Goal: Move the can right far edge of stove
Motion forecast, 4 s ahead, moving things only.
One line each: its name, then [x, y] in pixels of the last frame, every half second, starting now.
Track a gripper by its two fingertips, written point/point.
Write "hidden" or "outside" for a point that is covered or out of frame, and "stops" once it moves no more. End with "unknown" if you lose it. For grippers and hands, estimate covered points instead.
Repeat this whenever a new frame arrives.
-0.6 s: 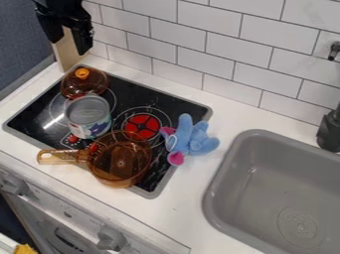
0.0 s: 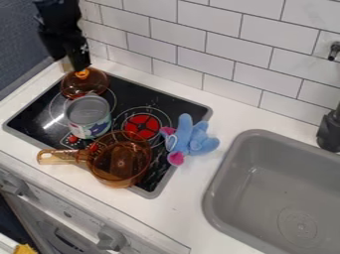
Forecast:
tin can with colorful label: [88, 117] [88, 117] [88, 117] [89, 116] [95, 113] [123, 110] [158, 104] [175, 104] [193, 104]
black robot gripper: [57, 59]/[79, 71] [50, 81]/[69, 97] [43, 104]/[59, 123] [41, 121]/[54, 143] [57, 117]/[69, 139] [91, 115]/[101, 134] [127, 108]/[137, 127] [141, 106]/[149, 125] [155, 103]/[162, 123]

